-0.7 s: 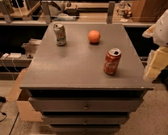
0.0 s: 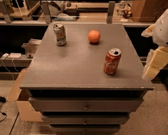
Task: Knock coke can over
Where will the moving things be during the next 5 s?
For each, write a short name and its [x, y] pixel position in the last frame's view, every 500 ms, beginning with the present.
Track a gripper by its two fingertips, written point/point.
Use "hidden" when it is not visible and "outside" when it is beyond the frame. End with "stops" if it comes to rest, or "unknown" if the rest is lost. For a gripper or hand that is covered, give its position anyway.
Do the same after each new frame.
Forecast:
red Coca-Cola can: [112, 61] [112, 61] [112, 61] [112, 61] [112, 61] [112, 61] [112, 61] [112, 61] [112, 61] [114, 59] [113, 55]
robot gripper: [146, 78]/[143, 35] [137, 76]/[136, 36] [129, 74]/[129, 38] [122, 75]/[126, 41] [117, 75]/[122, 43] [113, 74]/[119, 43] [111, 73]/[117, 45] [109, 70]/[115, 50] [108, 67]/[113, 53] [110, 64]/[115, 51] [110, 61]/[113, 48]

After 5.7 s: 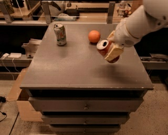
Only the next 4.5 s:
red Coca-Cola can: [108, 51] [103, 58] [102, 61] [103, 63] [103, 62] [102, 62] [102, 62] [102, 63] [103, 65] [103, 64]
robot gripper: [107, 59]/[108, 45] [103, 66]/[104, 53] [103, 70]/[102, 57] [105, 71]/[102, 58] [105, 70]/[102, 58] [105, 70]/[101, 57] [107, 72]/[100, 54] [110, 76]/[98, 50] [112, 75]/[96, 44] [115, 71]/[100, 39]

